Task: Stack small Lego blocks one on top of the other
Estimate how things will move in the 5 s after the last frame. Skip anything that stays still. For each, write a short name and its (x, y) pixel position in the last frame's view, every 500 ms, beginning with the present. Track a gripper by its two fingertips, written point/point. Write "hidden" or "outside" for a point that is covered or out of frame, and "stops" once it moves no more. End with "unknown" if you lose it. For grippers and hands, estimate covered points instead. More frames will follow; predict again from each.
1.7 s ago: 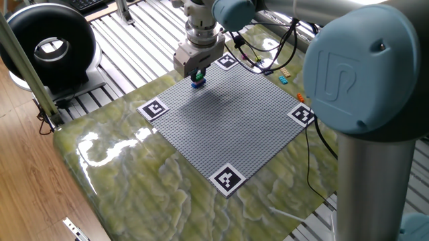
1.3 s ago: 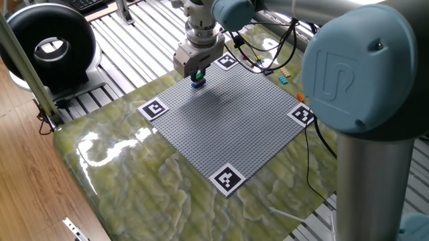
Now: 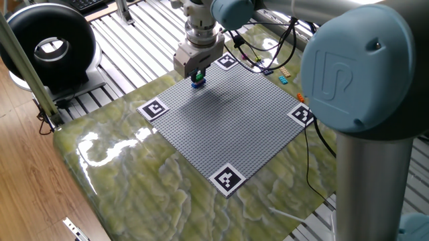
gripper: (196, 78)/(198, 77) (196, 79)/(198, 78) (196, 79)/(197, 78) (195, 78)/(197, 77) (194, 78)/(196, 77) (195, 78)/(196, 77) (189, 84)/(203, 73) (190, 83)/(203, 72) (191, 81)/(204, 70) (190, 85)/(199, 78) (185, 83)/(195, 76)

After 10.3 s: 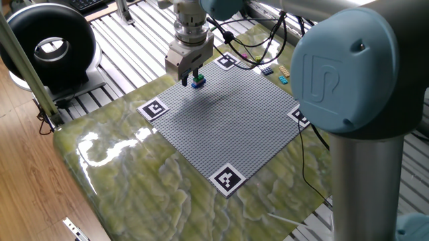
gripper: (183, 85)/(193, 78) (183, 83)/(192, 76) (185, 80)/(195, 73) (196, 75)/(201, 71) (202, 74)/(203, 73) (211, 71)/(212, 70) (212, 72)/(213, 70) (204, 75)/(205, 74) (207, 79)/(208, 78) (213, 79)/(214, 77) (226, 77)/(227, 76)

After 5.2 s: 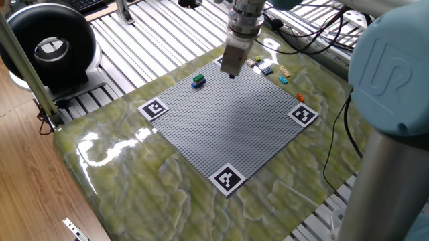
gripper: (230, 76)/(230, 75) (233, 76)/(234, 75) (233, 76)/(234, 75) (242, 76)/(243, 74) (252, 74)/(253, 72) (259, 72)/(259, 70) (263, 71)/(263, 70) (263, 71)/(263, 70) (261, 73)/(262, 71) (256, 74)/(256, 73) (257, 75)/(257, 74)

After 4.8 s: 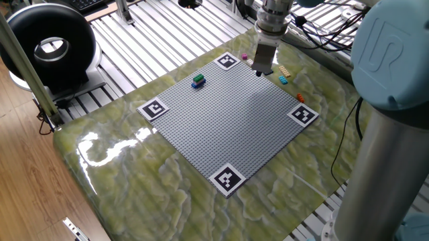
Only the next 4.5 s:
gripper: (255, 75)/(255, 73) (262, 77)/(262, 72) (270, 75)/(268, 66) (266, 75)/(259, 62) (266, 75)/(261, 66) (266, 74)/(261, 65) (266, 76)/(258, 63) (265, 75)/(257, 63) (264, 72)/(255, 60) (262, 70)/(253, 58)

